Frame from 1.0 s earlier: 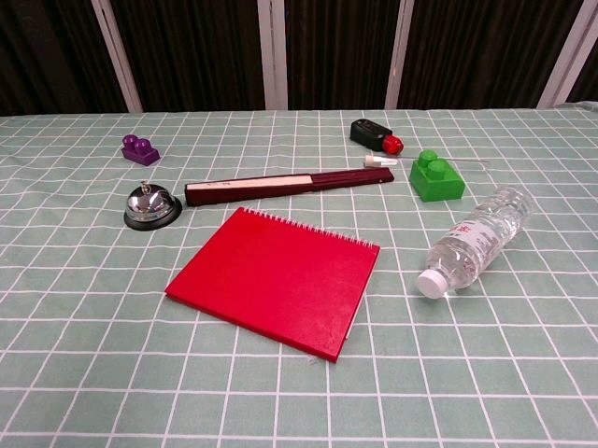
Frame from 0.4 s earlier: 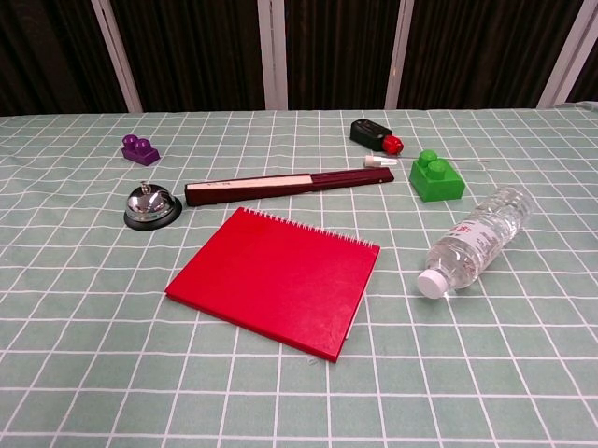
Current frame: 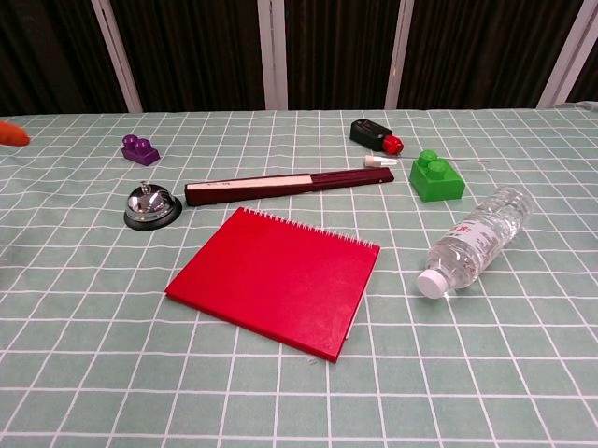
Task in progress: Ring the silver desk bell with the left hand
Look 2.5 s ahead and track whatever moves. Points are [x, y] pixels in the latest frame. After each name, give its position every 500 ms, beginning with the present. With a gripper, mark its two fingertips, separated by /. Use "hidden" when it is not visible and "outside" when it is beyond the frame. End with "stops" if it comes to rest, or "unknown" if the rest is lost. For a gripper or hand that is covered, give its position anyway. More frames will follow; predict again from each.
left gripper: [29, 141]/[0, 201] [135, 153]/[92, 202] [149, 177]/[109, 223] [151, 182]/[112, 231] [154, 119]/[121, 186] outside

